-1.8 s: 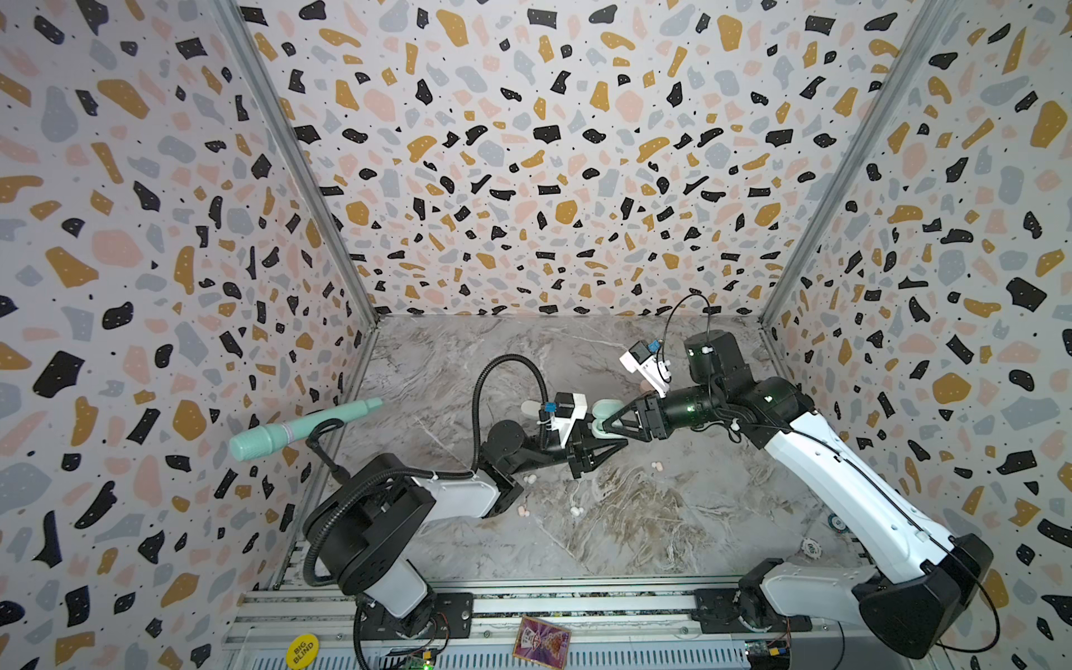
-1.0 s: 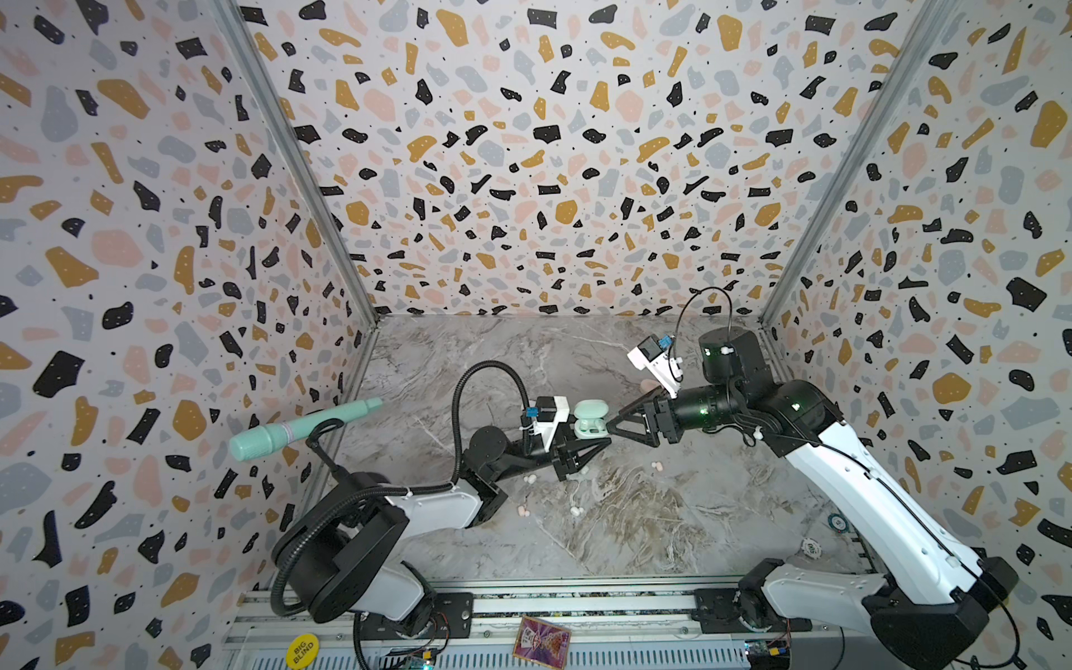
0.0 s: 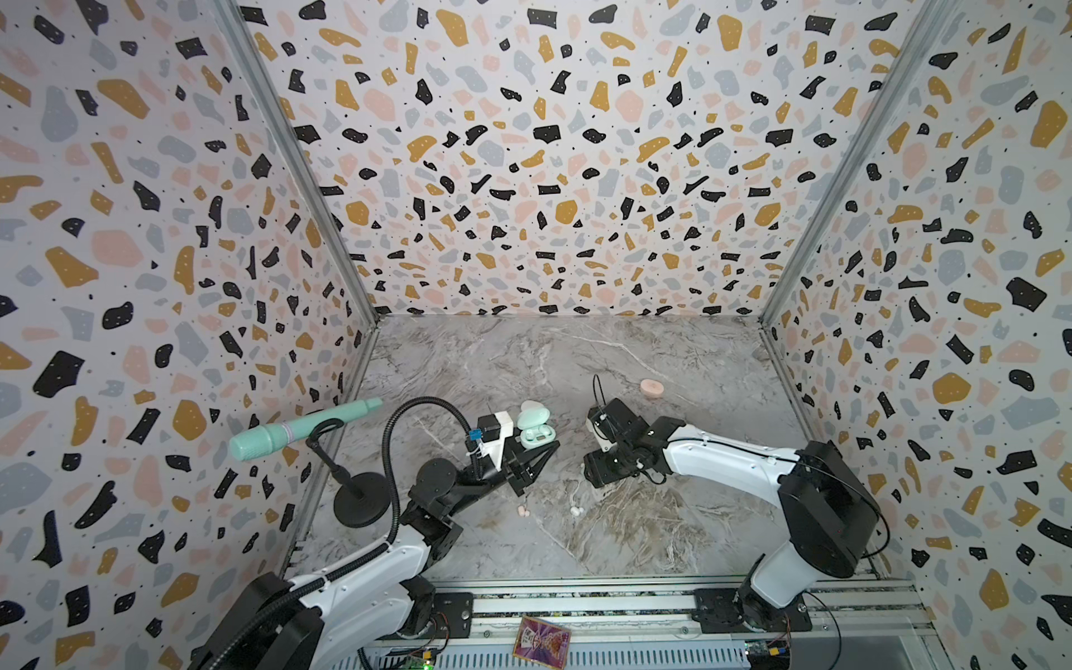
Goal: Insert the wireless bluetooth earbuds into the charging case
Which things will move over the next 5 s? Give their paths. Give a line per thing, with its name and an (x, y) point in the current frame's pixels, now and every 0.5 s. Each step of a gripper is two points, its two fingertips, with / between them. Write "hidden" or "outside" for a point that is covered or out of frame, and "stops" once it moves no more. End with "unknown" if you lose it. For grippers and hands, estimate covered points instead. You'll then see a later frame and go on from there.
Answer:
mint green earbud: (598, 492) (598, 492) (598, 492) (601, 487) (605, 479) (598, 464) (598, 464) (596, 462) (596, 462) (596, 462) hidden
robot's right gripper: (587, 474)/(611, 465) (577, 469)/(601, 459) (587, 472)/(610, 460) (599, 466)/(623, 455) (604, 462)/(628, 452) (605, 461)/(631, 455) (605, 464)/(630, 459) (602, 459)/(627, 454) (595, 451)/(616, 451) (587, 459)/(603, 459) (590, 459)/(600, 459)

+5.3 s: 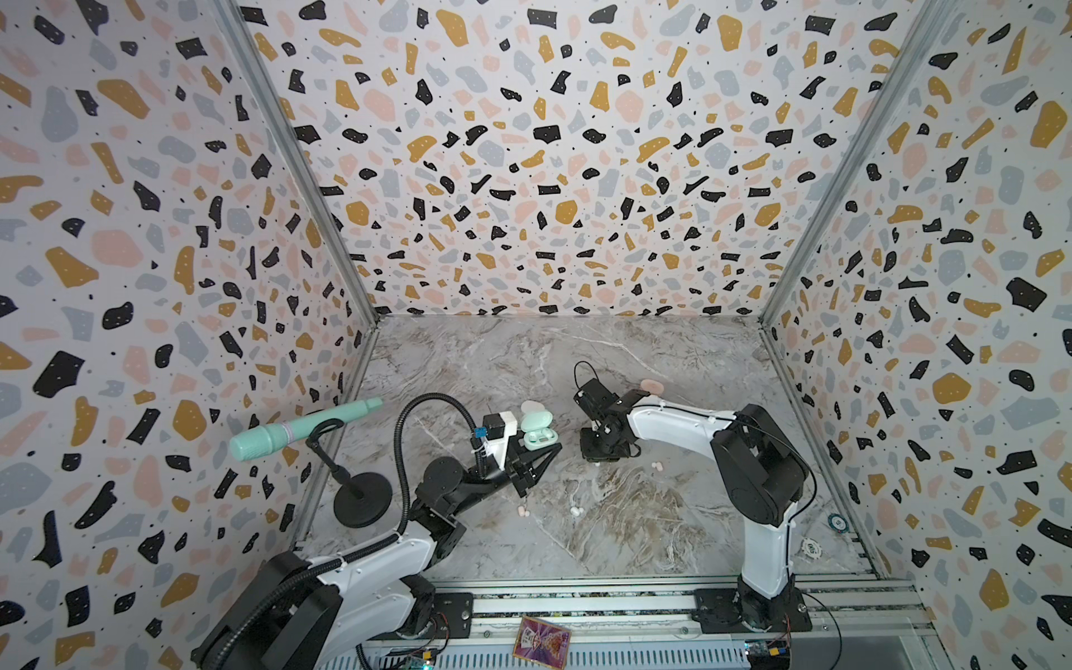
mint green charging case: (538, 425) (538, 425) (541, 424) (559, 415) (567, 412) stops
robot's left gripper: (549, 430)/(560, 445) (549, 430)/(560, 445) (553, 431)/(563, 445) (573, 417)/(582, 432) (582, 414)/(591, 430) stops
robot's right gripper: (590, 458)/(598, 458) (592, 458)/(598, 458) (598, 445)/(603, 445) (598, 408)/(604, 408) (576, 394)/(581, 395) (563, 402)/(567, 403) (559, 412)/(563, 413) (560, 413)/(564, 414) (563, 413)/(573, 415) (584, 384)/(601, 385) (563, 377)/(581, 376)

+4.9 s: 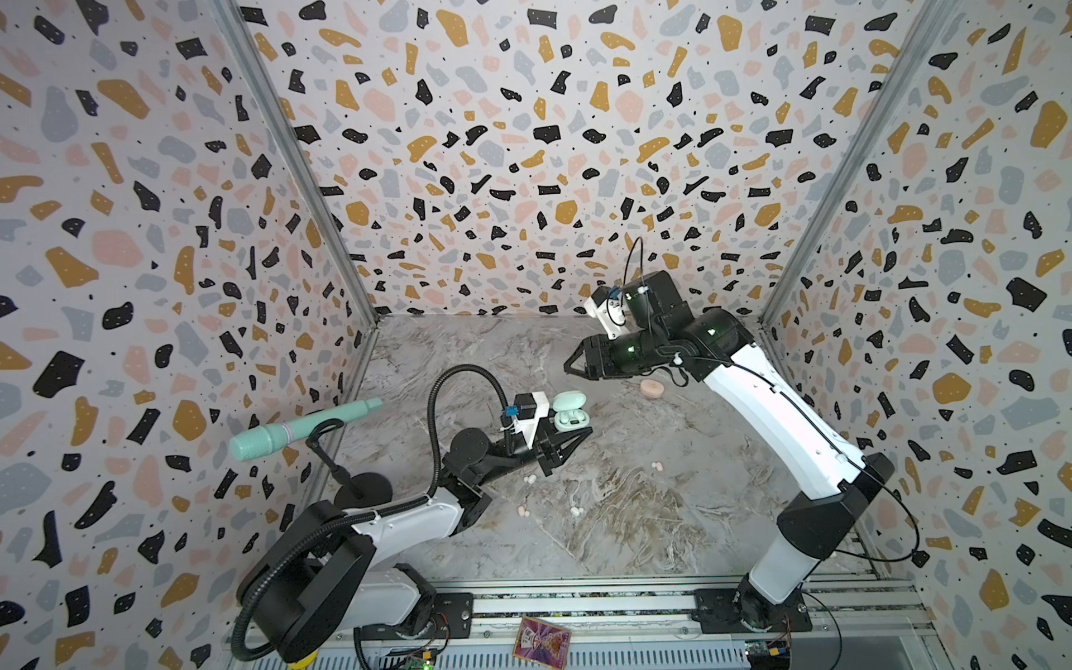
mint green charging case: (569, 410) (571, 417) (569, 435) (562, 473) (555, 511) (539, 542) (534, 563) hidden hidden hidden hidden
white earbud: (576, 511) (576, 511) (582, 511) (596, 513) (611, 514) (641, 518) hidden hidden hidden hidden (667, 521)
robot's left gripper: (582, 412)/(591, 429) (582, 412)/(591, 429) (582, 415)/(591, 432) (582, 415)/(590, 431) (557, 406)/(585, 442) (499, 412)/(540, 431) (454, 436)/(500, 433) (436, 445)/(483, 436) (427, 447)/(475, 435) (440, 443)/(486, 434) (461, 436)/(507, 437)
robot's right gripper: (565, 368)/(584, 368) (566, 402)/(582, 399) (564, 418)/(587, 413) (551, 425)/(578, 418) (576, 418)/(596, 415) (601, 466)/(621, 462) (550, 558)/(572, 526) (534, 580)/(553, 541) (540, 580)/(549, 556) (573, 529)/(584, 514) (638, 455)/(653, 449)

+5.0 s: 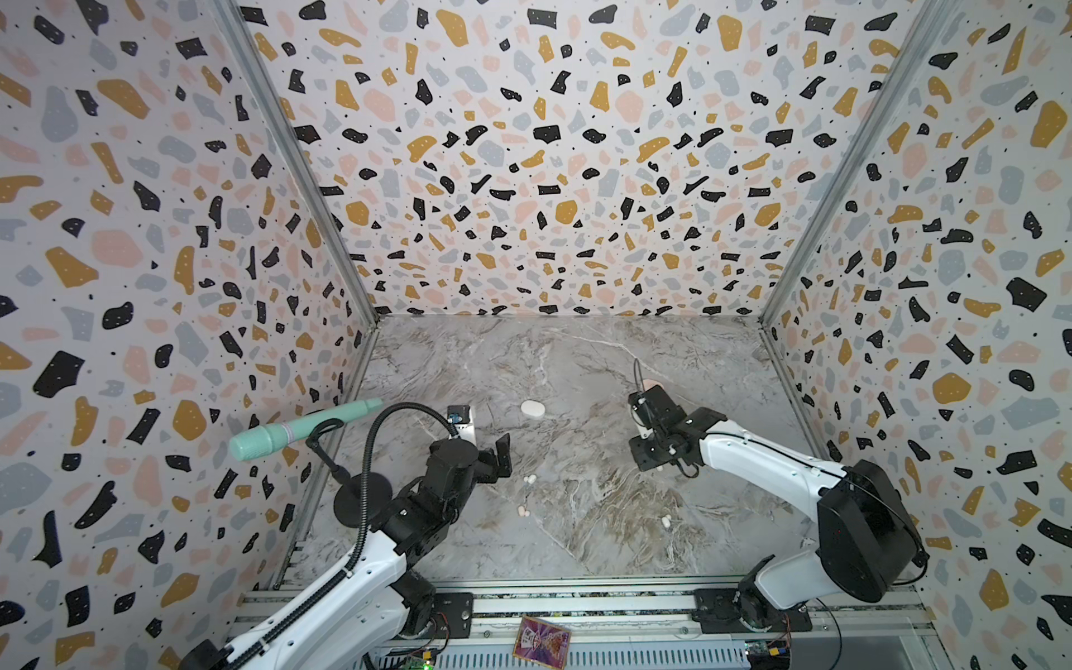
pink charging case: (652, 387) (652, 387) (652, 387) (652, 390) (648, 389) (650, 390) (649, 390) (631, 402) (603, 422) (591, 431) (591, 429)
robot's left gripper: (461, 436)/(507, 437) (474, 430)/(519, 436) (480, 424)/(525, 431) (487, 422)/(531, 430) (485, 422)/(529, 431) (485, 422)/(529, 431) (518, 422)/(556, 442) (569, 422)/(595, 460) (589, 422)/(608, 458) (596, 425)/(610, 453) (595, 424)/(609, 449)
robot's right gripper: (637, 455)/(653, 449) (684, 461)/(701, 461) (671, 437)/(706, 440) (637, 384)/(668, 392) (637, 383)/(663, 390) (640, 385)/(662, 390) (642, 393)/(665, 397) (615, 406)/(638, 405) (591, 430)/(614, 425) (582, 436)/(605, 430) (582, 433)/(606, 429)

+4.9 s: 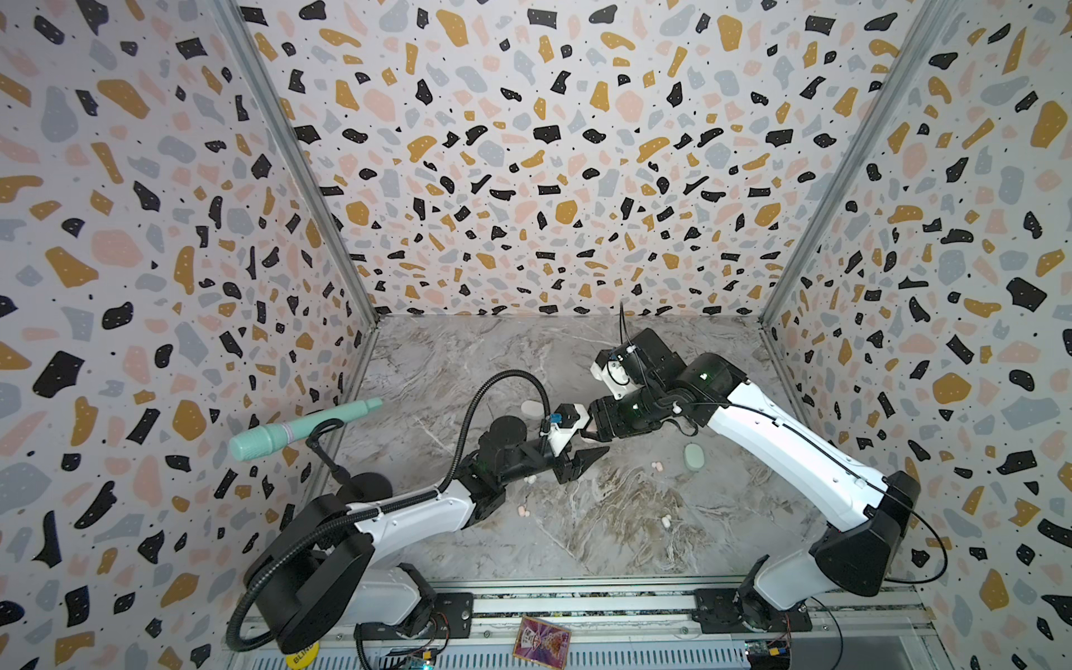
pink charging case: (591, 429) (591, 429) (591, 429) (591, 429) (591, 429) (591, 438) stops
robot's left gripper: (595, 425)/(609, 450) (596, 424)/(609, 447) (597, 426)/(609, 445) (598, 427)/(608, 445) (597, 426)/(608, 444) (596, 435)/(605, 453) (600, 443)/(607, 462) (601, 452)/(608, 471) stops
robot's right gripper: (582, 433)/(606, 429) (582, 434)/(606, 430) (581, 435)/(606, 431) (581, 436)/(606, 432) (578, 436)/(607, 432) (597, 416)/(633, 414) (613, 461)/(639, 428) (592, 467)/(613, 427) (592, 463)/(616, 424) (595, 450)/(621, 412) (598, 437)/(628, 402)

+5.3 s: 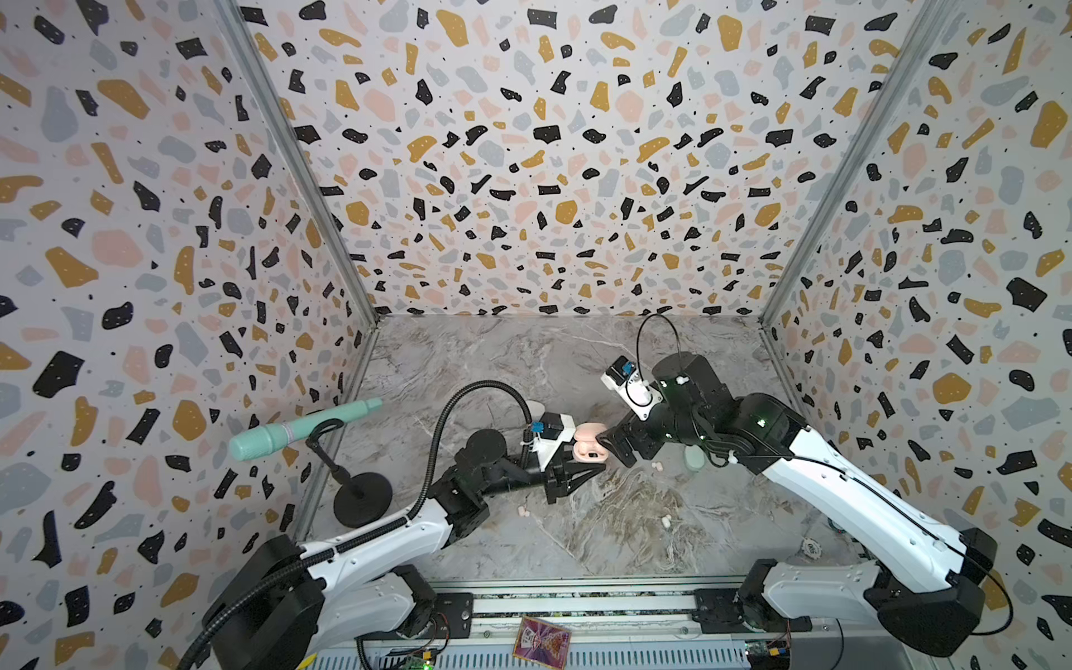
robot's right gripper: (597, 439)/(629, 404) (623, 450)/(658, 430) (649, 467)/(683, 475) (643, 468)/(674, 474) (636, 468)/(665, 474) (631, 462)/(660, 469) (622, 455)/(651, 460) (613, 451)/(642, 455) (626, 448)/(646, 447) (628, 458)/(644, 455) (631, 459)/(642, 457)

